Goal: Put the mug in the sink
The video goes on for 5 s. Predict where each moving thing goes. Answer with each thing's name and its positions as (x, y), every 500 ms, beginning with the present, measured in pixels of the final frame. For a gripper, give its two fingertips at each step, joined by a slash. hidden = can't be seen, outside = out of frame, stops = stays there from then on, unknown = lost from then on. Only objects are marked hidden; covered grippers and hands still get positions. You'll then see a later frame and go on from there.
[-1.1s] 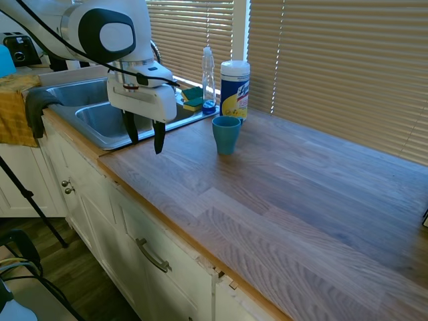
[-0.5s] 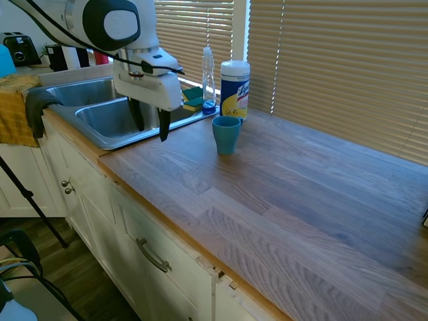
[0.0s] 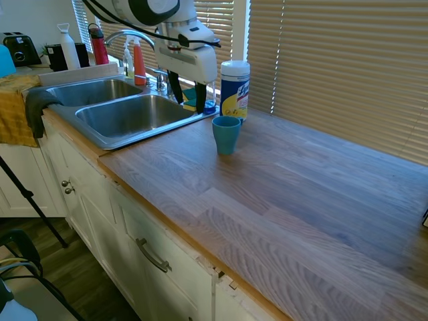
teal mug: (227, 134) (227, 134) (227, 134) (227, 134) (226, 134) (220, 126) (209, 110) (172, 93) (149, 86) (146, 107) (154, 136)
gripper: (202, 111)/(184, 102) (225, 122)/(209, 113) (226, 134)/(210, 125) (225, 136)/(212, 128) (220, 133)/(215, 130) (216, 128)/(216, 128) (206, 110)/(205, 110) (164, 91)/(164, 91) (140, 84)/(140, 84) (140, 105)/(140, 105) (149, 135)/(148, 135)

